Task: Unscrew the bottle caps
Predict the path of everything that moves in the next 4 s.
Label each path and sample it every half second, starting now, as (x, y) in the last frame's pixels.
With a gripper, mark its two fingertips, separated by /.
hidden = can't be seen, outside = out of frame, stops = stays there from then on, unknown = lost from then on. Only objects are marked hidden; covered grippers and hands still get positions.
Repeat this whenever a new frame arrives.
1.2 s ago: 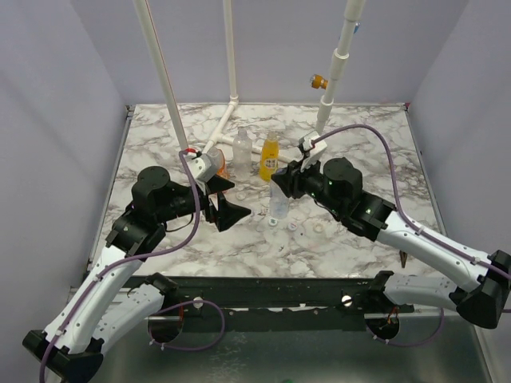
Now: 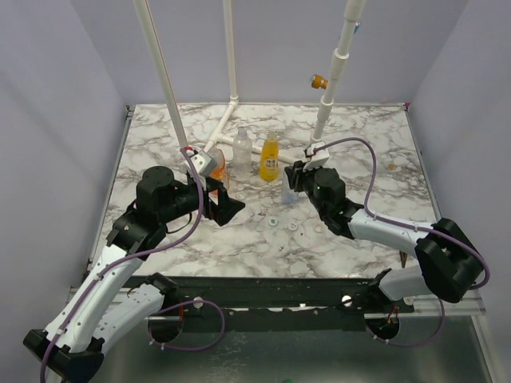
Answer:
robot's left gripper: (224, 185)/(245, 204) (225, 185)/(246, 203) (210, 194)/(234, 209) (183, 194)/(209, 200) (174, 193)/(200, 194) (167, 190)/(192, 190) (164, 179)/(189, 179) stops
robot's right gripper: (288, 167)/(296, 165) (283, 169)/(304, 164) (288, 168)/(316, 162) (341, 162)/(370, 170) (388, 177)/(414, 194) (382, 181)/(407, 196) (373, 173)/(399, 185) (367, 170)/(392, 176) (364, 172)/(390, 178)

